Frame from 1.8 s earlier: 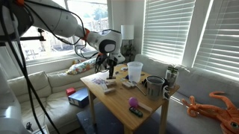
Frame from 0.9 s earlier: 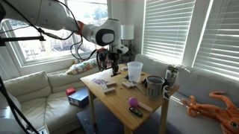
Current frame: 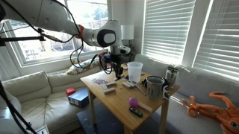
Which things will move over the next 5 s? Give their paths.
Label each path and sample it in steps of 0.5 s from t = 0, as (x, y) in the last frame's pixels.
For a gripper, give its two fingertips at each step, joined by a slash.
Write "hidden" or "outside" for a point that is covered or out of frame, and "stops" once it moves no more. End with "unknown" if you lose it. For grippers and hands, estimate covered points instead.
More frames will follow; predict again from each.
wooden block: (119, 78) (120, 82) (121, 83) (122, 83) (122, 82) (120, 84) (119, 85) (119, 86) stops
gripper: (119, 79)/(118, 77) (122, 82)/(119, 81) (123, 83)/(120, 82) (124, 82)/(121, 82) (124, 82)/(121, 82) (123, 83)/(119, 83) (121, 85)/(118, 85) (121, 85)/(117, 85) stops

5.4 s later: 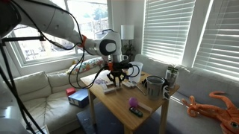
purple ball: (133, 102) (133, 102) (133, 102) (133, 102) (133, 102) (133, 102) (133, 102) (133, 102) (133, 102) (131, 100) (126, 91)
gripper: (120, 86)/(116, 86) (121, 87)/(113, 87) (124, 85)/(112, 85) (125, 88)/(114, 86) (126, 90)/(114, 87) (129, 95)/(118, 91) (133, 99)/(121, 93) (138, 101)/(126, 95) (139, 102)/(127, 97) (136, 104)/(128, 99) (133, 96)/(127, 94)

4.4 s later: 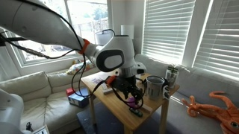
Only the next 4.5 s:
purple ball: (132, 102) (127, 93) (122, 86) (115, 84) (111, 83) stops
gripper: (137, 104)/(127, 99) (134, 99)/(128, 97) (123, 84)/(117, 83) (116, 81)/(110, 81) (115, 84)/(109, 84) (115, 84)/(110, 84) (115, 84)/(109, 84) (118, 80)/(106, 80) (115, 75)/(103, 73) (111, 69)/(99, 65)

